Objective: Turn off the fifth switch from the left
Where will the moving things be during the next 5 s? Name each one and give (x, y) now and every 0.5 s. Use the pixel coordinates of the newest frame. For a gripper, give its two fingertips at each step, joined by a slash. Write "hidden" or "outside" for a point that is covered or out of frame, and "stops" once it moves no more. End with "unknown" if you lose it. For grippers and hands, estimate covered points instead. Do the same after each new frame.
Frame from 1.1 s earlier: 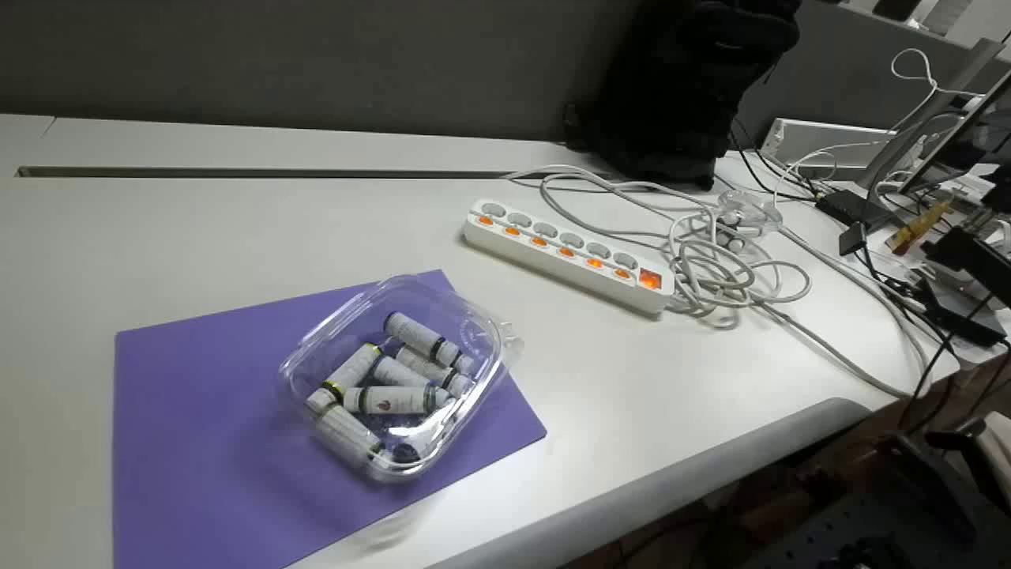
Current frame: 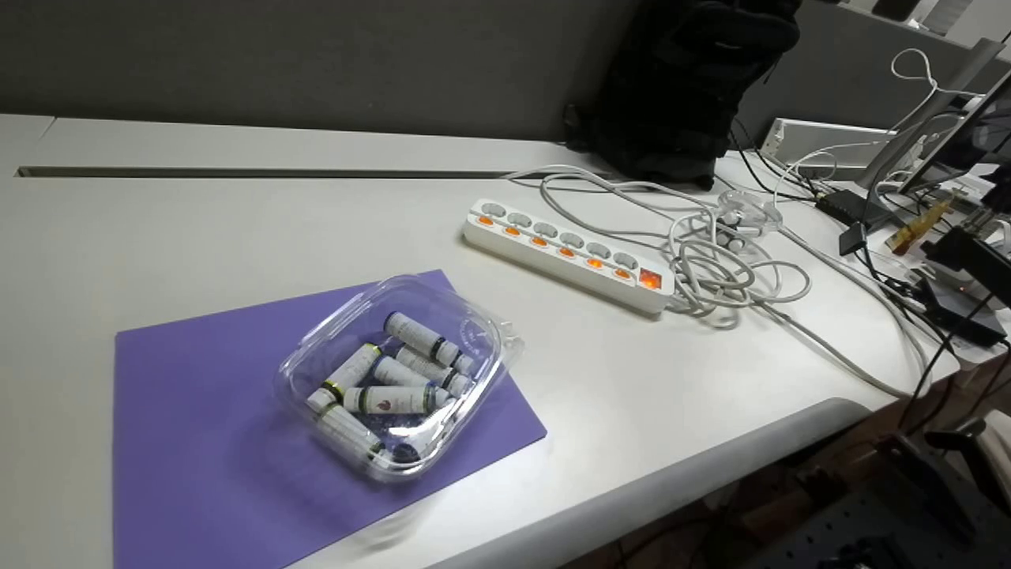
black robot gripper: outside outside (725, 117)/(801, 126) (701, 184)/(741, 187) (673, 211)/(681, 214) (641, 216)/(647, 219) (630, 235)/(636, 238) (618, 253)/(624, 256) (599, 259)/(605, 262) stops

